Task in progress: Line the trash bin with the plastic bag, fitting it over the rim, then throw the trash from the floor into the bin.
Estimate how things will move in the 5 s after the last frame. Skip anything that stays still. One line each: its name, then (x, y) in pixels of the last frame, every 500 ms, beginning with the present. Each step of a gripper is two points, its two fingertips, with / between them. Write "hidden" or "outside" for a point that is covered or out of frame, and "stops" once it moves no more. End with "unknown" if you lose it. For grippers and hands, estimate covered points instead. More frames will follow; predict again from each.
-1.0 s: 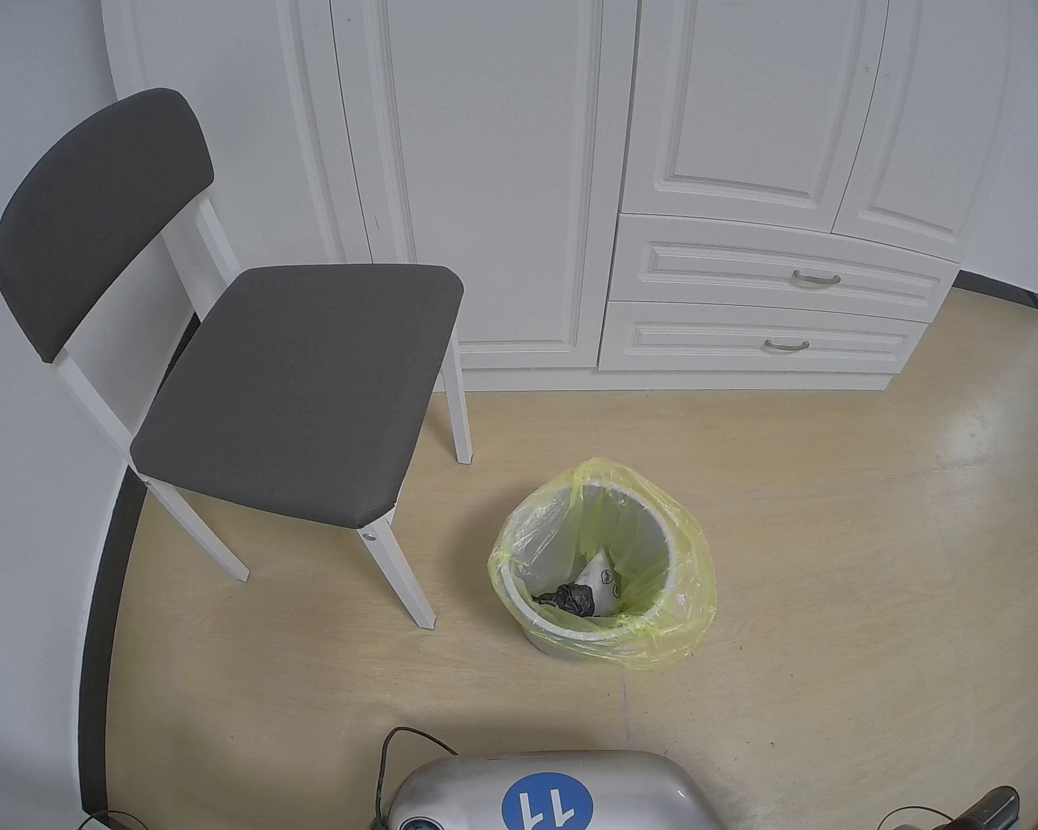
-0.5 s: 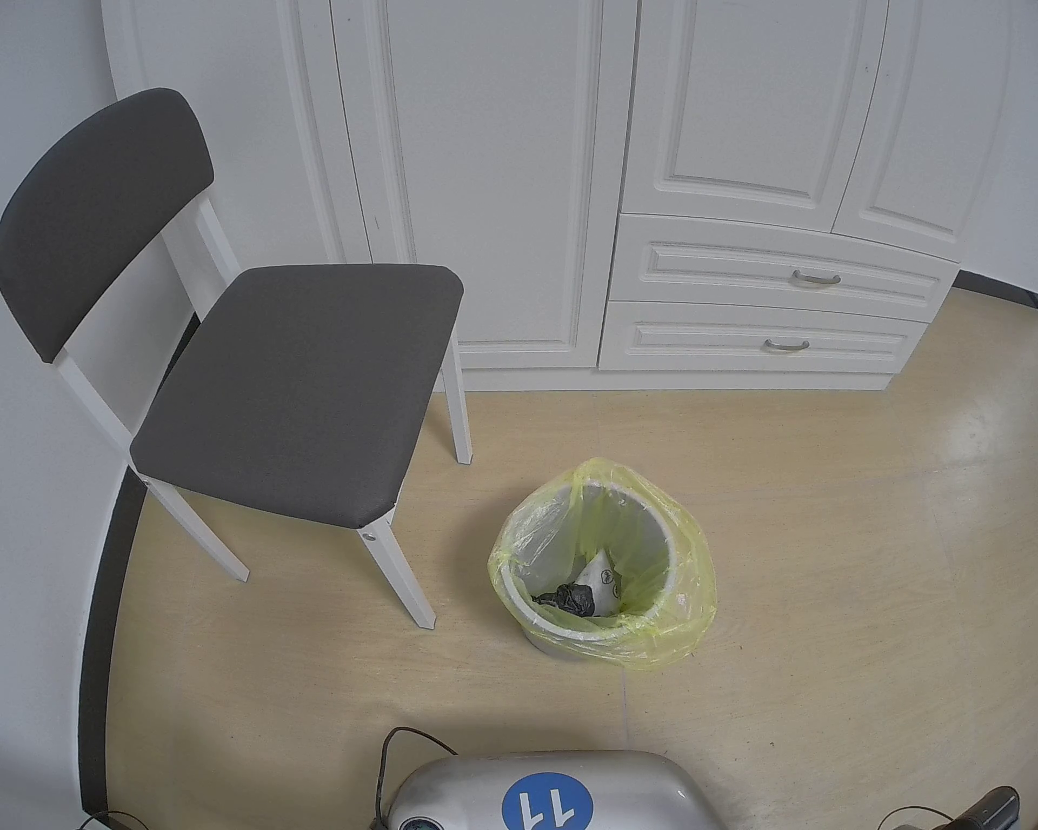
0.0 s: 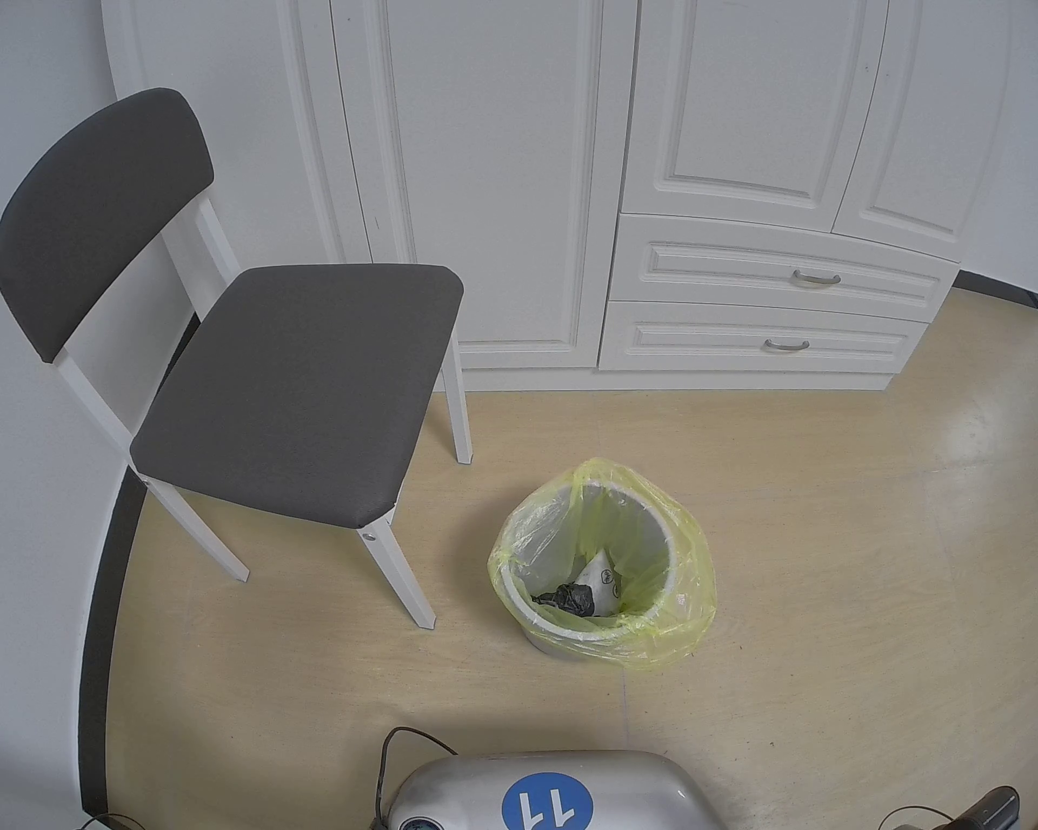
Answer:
robot's left gripper: outside (5, 660)/(82, 704) (37, 692)/(109, 726) (46, 698)/(121, 736) stops
robot's right gripper: outside outside outside (1029, 645)/outside (983, 688)/outside (964, 708)/(1021, 672) stops

